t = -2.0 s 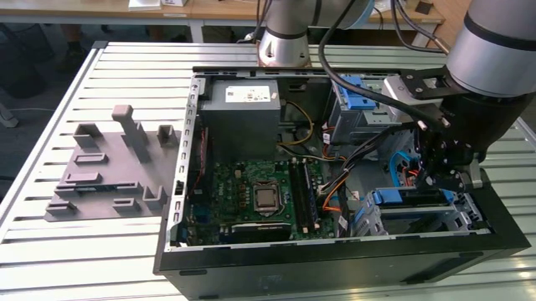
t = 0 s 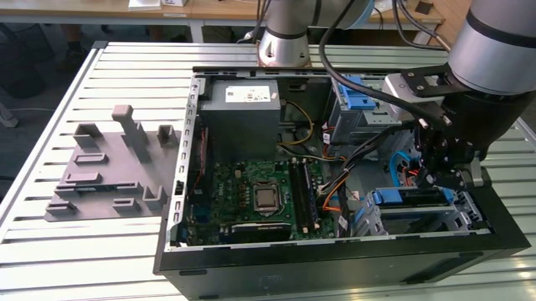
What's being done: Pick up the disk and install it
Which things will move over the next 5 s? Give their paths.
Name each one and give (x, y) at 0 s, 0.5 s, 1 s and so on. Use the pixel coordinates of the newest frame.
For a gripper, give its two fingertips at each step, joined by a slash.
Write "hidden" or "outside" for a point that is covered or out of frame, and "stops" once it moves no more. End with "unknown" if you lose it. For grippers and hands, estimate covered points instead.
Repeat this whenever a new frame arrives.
gripper: (425, 182)/(426, 183) (427, 180)/(428, 180) (429, 177)/(429, 178) (424, 177)/(424, 178) (422, 176)/(423, 176) (424, 174)/(424, 174) (425, 171)/(425, 171) (423, 167)/(424, 167) (422, 164)/(422, 164) (417, 159)/(419, 163) (414, 155)/(416, 161)

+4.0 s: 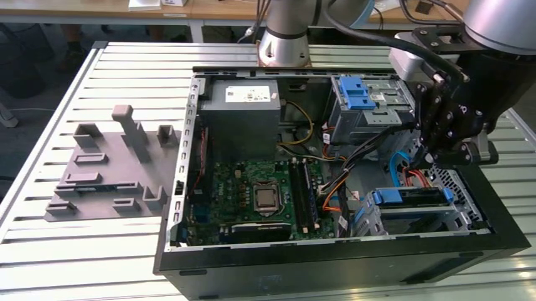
gripper: (422, 164)/(422, 164) (417, 159)/(419, 163) (414, 155)/(416, 161) (413, 154)/(417, 163) (411, 156)/(415, 165) (410, 157)/(415, 165) (411, 157)/(415, 165) (411, 159)/(414, 164) (412, 160)/(414, 163) (409, 156)/(411, 159) (411, 161)/(413, 164)

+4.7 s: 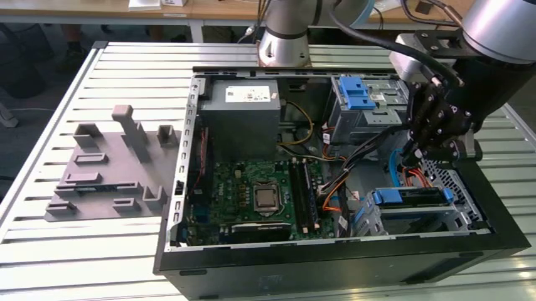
gripper: (410, 156)/(411, 160) (412, 164)/(414, 167) (414, 168)/(415, 172) (414, 168)/(416, 172) (414, 168)/(418, 176) (415, 171)/(417, 175) (414, 170)/(416, 174) (414, 171)/(416, 175) (414, 174)/(416, 177) (415, 177)/(416, 181) (414, 179)/(416, 183)

